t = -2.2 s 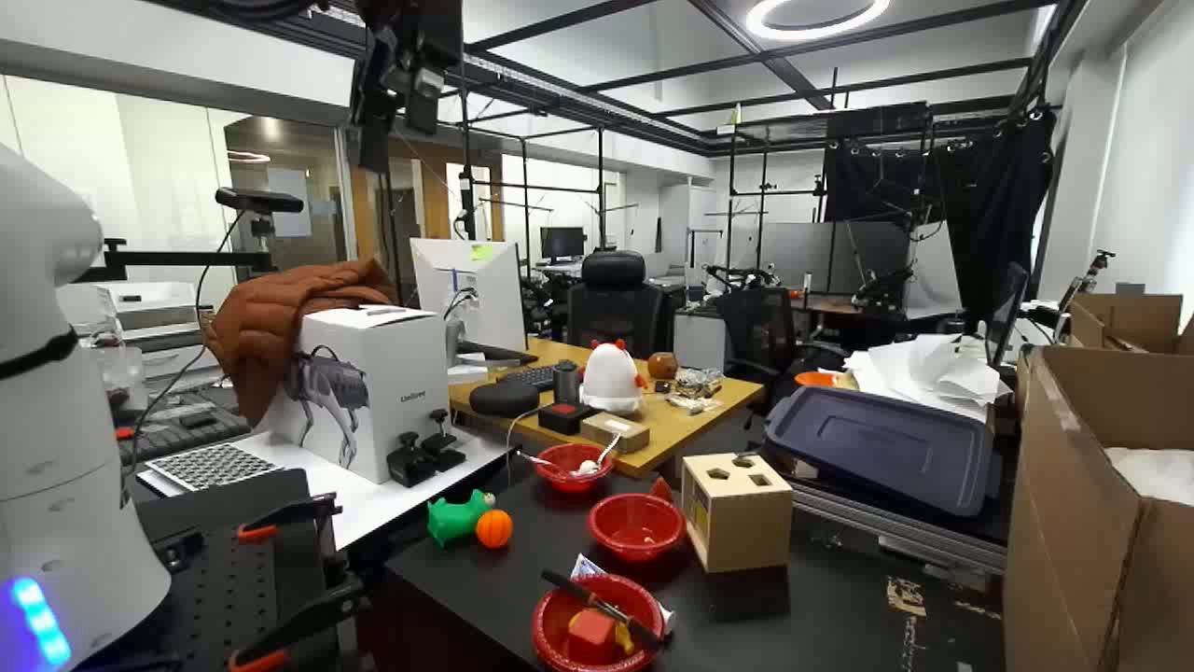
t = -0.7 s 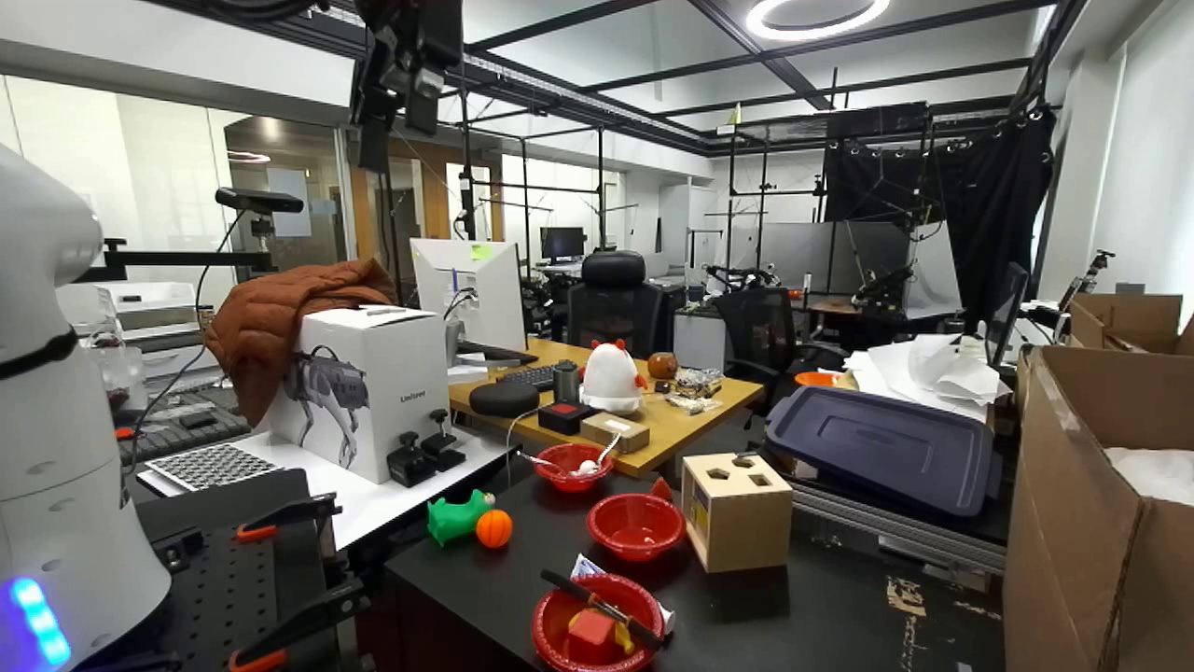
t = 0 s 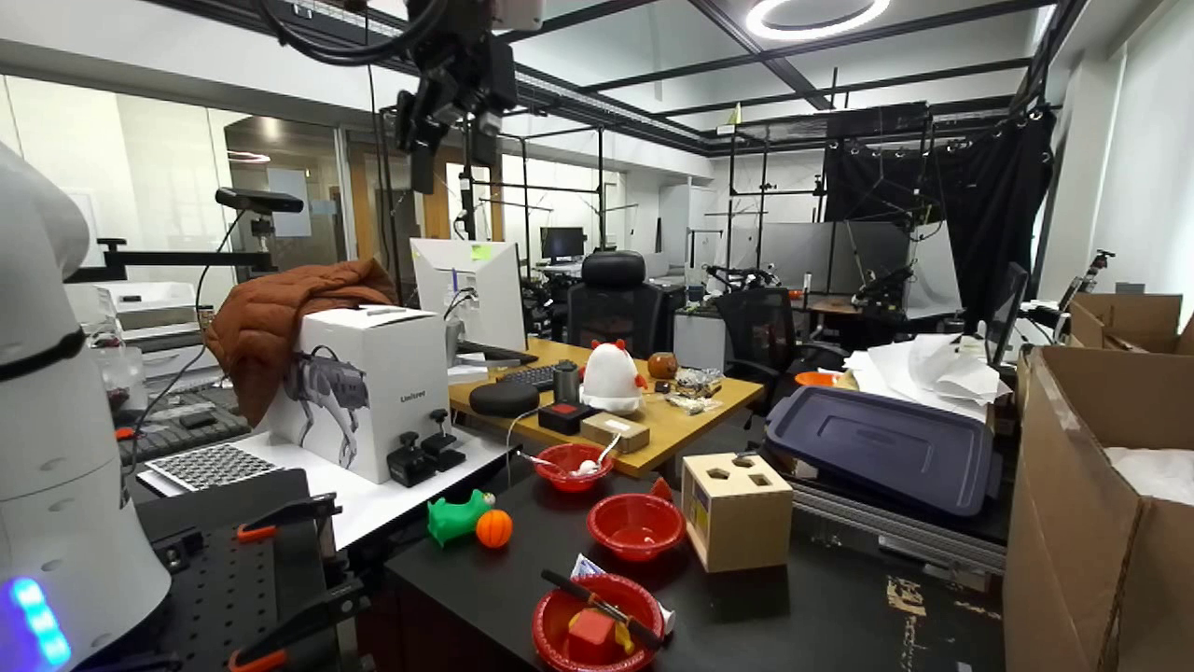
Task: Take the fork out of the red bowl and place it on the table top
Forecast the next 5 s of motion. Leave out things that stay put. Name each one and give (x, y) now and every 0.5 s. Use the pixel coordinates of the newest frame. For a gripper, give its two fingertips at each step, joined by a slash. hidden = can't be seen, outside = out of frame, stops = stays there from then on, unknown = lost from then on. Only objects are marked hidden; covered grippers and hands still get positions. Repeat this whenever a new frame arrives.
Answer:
gripper: (486, 167)/(428, 192) (557, 232)/(503, 241) (550, 263)/(504, 265) (544, 294)/(501, 294) (559, 326)/(518, 325) (600, 344)/(561, 342) (609, 373)/(572, 370) (610, 393)/(573, 390) (611, 402)/(574, 400) (611, 408)/(575, 407) (607, 420)/(571, 418)

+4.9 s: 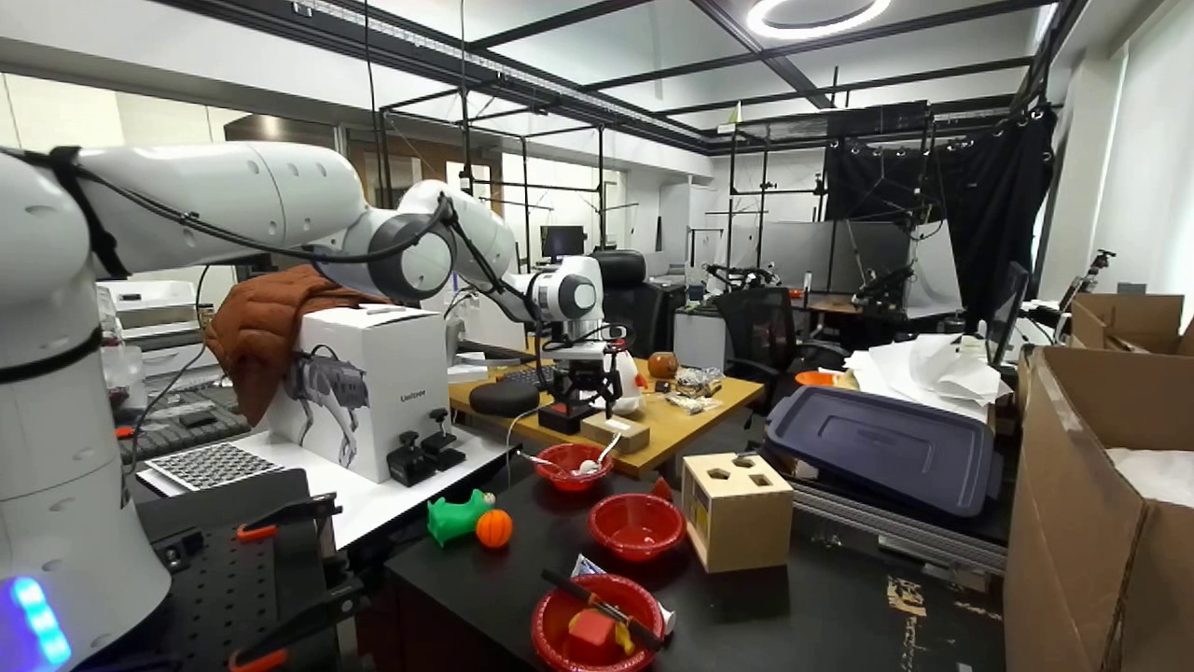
gripper: (608, 417)/(572, 415) (604, 423)/(568, 422) (605, 425)/(569, 424) (602, 430)/(566, 429) (587, 448)/(551, 447) (589, 452)/(554, 455) (596, 438)/(563, 437) (574, 423)/(545, 412) (542, 423)/(517, 410) (522, 441)/(501, 429) (506, 449)/(489, 437)

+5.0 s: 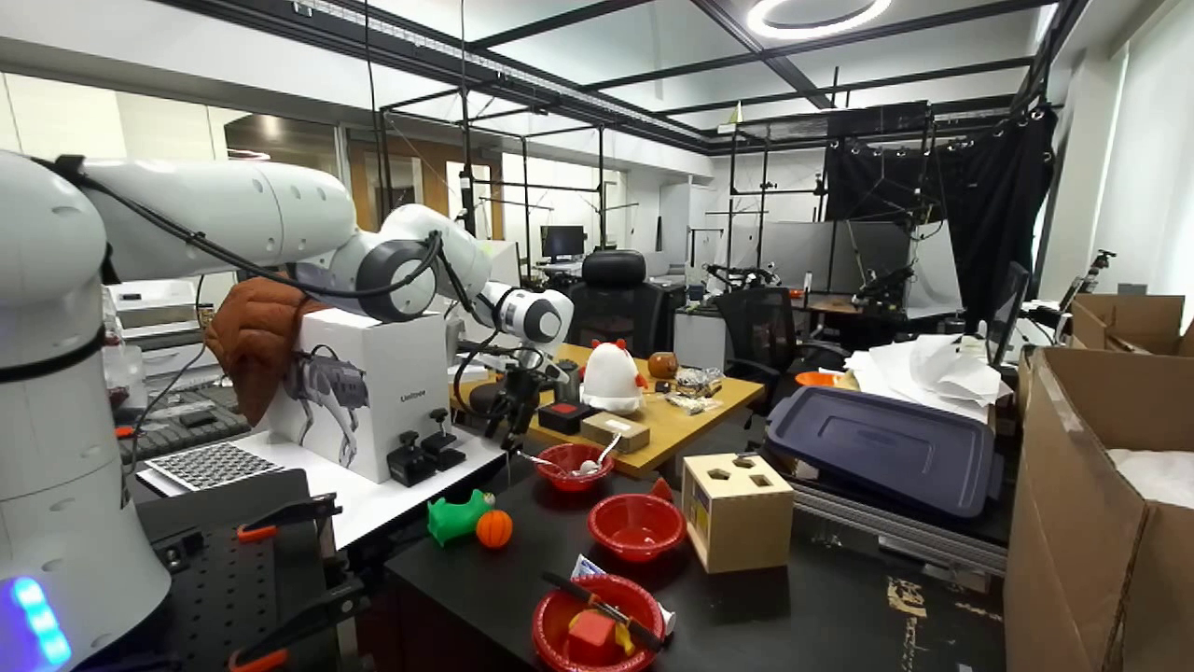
silver fork: (552, 465) (552, 465) (552, 465) (552, 465) (554, 466) (556, 468) (554, 463) (555, 449) (569, 416) (579, 392) (579, 401)
small white ball: (588, 467) (588, 467) (588, 467) (588, 467) (588, 467) (588, 467) (585, 467) (578, 469) (560, 471) (565, 466) (579, 463)
gripper: (506, 449)/(489, 437) (509, 452)/(495, 437) (515, 458)/(502, 442) (519, 472)/(505, 457) (528, 472)/(516, 458) (538, 473)/(531, 461) (531, 465)/(529, 462) (538, 450)/(535, 447) (558, 412)/(553, 409) (569, 386)/(563, 382) (567, 394)/(560, 390)

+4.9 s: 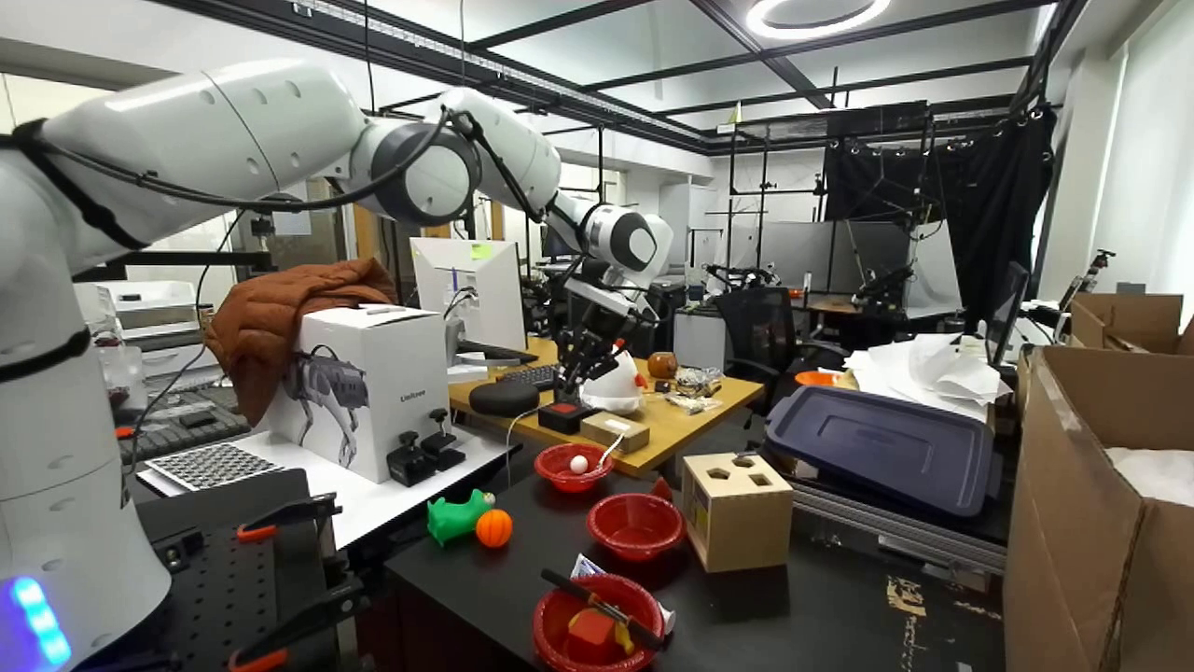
silver fork: (580, 398) (572, 426) (546, 464) (527, 493) (526, 497) (534, 483) (535, 497) (538, 508) (542, 517) (547, 526) (547, 526)
gripper: (568, 393)/(561, 389) (563, 414)/(556, 410) (533, 466)/(526, 462) (508, 516)/(500, 511) (515, 501)/(507, 498) (526, 487)/(517, 486) (534, 502)/(525, 503) (541, 510)/(532, 512) (557, 510)/(534, 519) (562, 496)/(516, 507) (569, 443)/(521, 442)

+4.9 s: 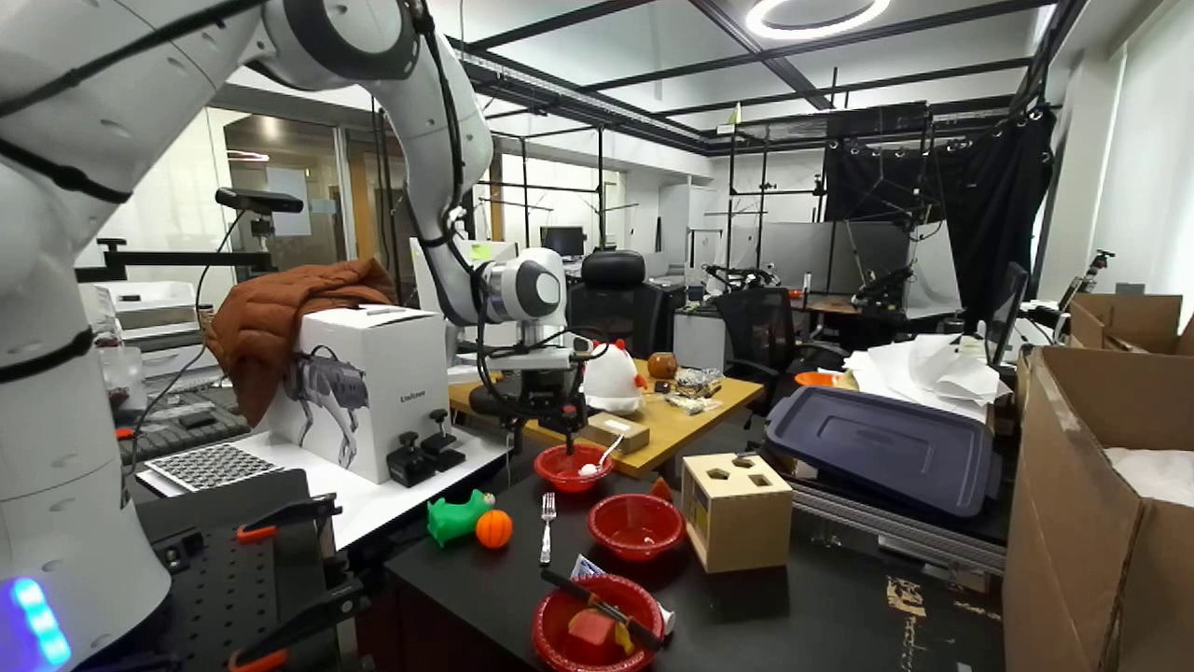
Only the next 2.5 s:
gripper: (570, 452)/(522, 451) (554, 390)/(512, 381) (544, 343)/(504, 335) (553, 298)/(514, 290) (573, 250)/(520, 246) (556, 232)/(492, 225)

